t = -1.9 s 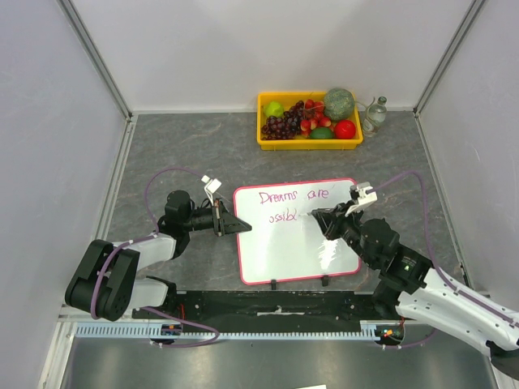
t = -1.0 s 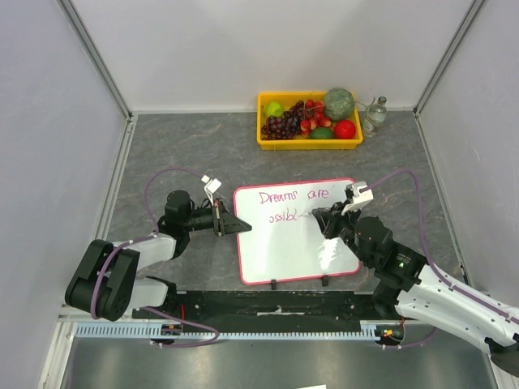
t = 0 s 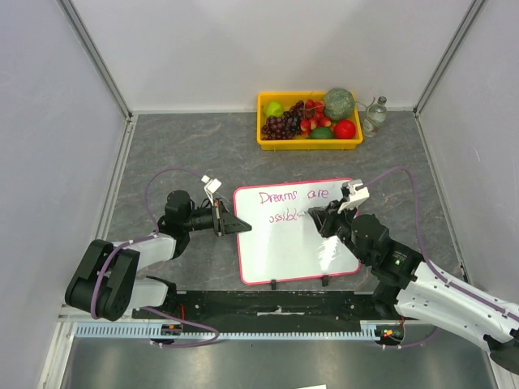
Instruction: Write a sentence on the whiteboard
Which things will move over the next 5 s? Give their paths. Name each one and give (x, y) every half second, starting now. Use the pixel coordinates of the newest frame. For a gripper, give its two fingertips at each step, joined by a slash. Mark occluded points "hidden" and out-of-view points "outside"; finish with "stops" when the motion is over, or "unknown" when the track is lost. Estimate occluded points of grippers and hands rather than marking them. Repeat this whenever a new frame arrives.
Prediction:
white marker with magenta cap: (323, 210) (324, 213) (328, 214) (332, 211) (331, 211) (326, 214) (305, 227) (265, 231) (229, 237) (220, 256) (213, 261)
robot's left gripper: (250, 227)/(250, 227) (250, 227)/(250, 227) (250, 227)/(250, 227) (250, 227)/(250, 227) (243, 227)/(249, 231) (234, 218)/(244, 226) (215, 206)/(230, 212) (202, 182)/(218, 189) (198, 188)/(215, 193) (197, 190)/(214, 194) (199, 194)/(217, 198)
robot's right gripper: (311, 209)/(313, 208) (312, 213)/(314, 213) (317, 213)/(320, 212) (320, 208)/(322, 208) (319, 209)/(321, 208) (316, 213)/(318, 212) (294, 227)/(295, 226) (241, 237)/(242, 236) (221, 245)/(229, 238) (211, 238)/(224, 226) (233, 217)/(250, 202)

